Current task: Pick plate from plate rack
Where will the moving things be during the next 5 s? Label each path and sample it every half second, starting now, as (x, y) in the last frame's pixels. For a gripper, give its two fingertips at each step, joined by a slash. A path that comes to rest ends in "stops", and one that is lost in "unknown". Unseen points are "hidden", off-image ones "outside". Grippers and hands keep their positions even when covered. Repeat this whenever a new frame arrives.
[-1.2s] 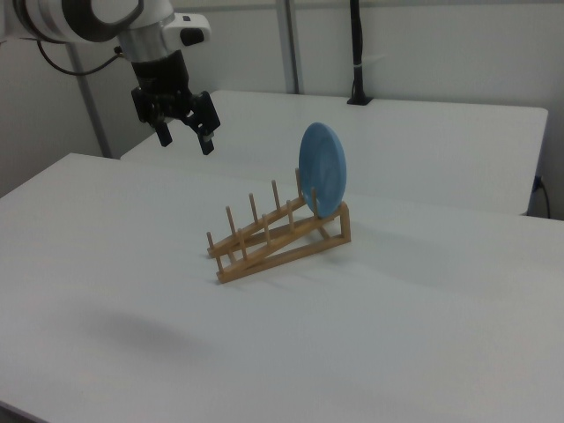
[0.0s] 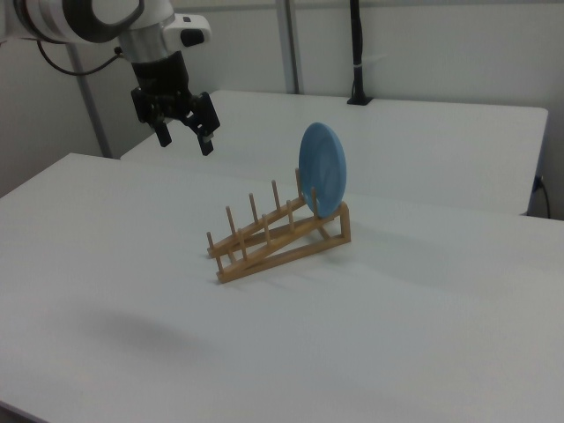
blue plate: (322, 170) (322, 170) (322, 170) (322, 170) (322, 170) (322, 170) (322, 170) (323, 166) (325, 162) (327, 158) (333, 133)
wooden plate rack: (281, 230) (281, 230) (281, 230) (281, 230) (281, 230) (281, 230) (281, 230) (283, 227) (284, 223) (286, 220) (286, 218)
gripper: (208, 152)/(170, 145) (208, 152)/(169, 145) (208, 153)/(170, 145) (221, 160)/(183, 151) (289, 135)/(249, 130) (338, 142)/(304, 134) (347, 150)/(319, 140) (347, 152)/(323, 146) (348, 168)/(333, 165) (344, 165)/(341, 164) (346, 144)/(344, 144)

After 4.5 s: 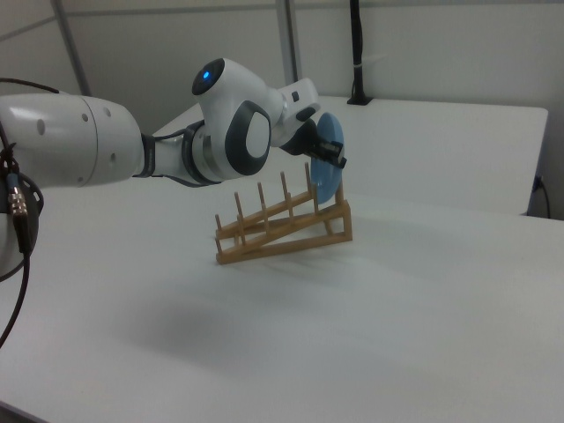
blue plate: (327, 158) (334, 131) (313, 146) (256, 218) (223, 271) (210, 290) (199, 290) stops
gripper: (344, 164)/(341, 163) (346, 141)/(344, 141) (348, 155)/(346, 155) (291, 225)/(289, 224) (263, 283)/(260, 282) (247, 297)/(244, 296) (238, 305)/(235, 304) (247, 315)/(224, 302) (250, 284)/(213, 263) (228, 225)/(195, 201) (194, 177)/(165, 154)

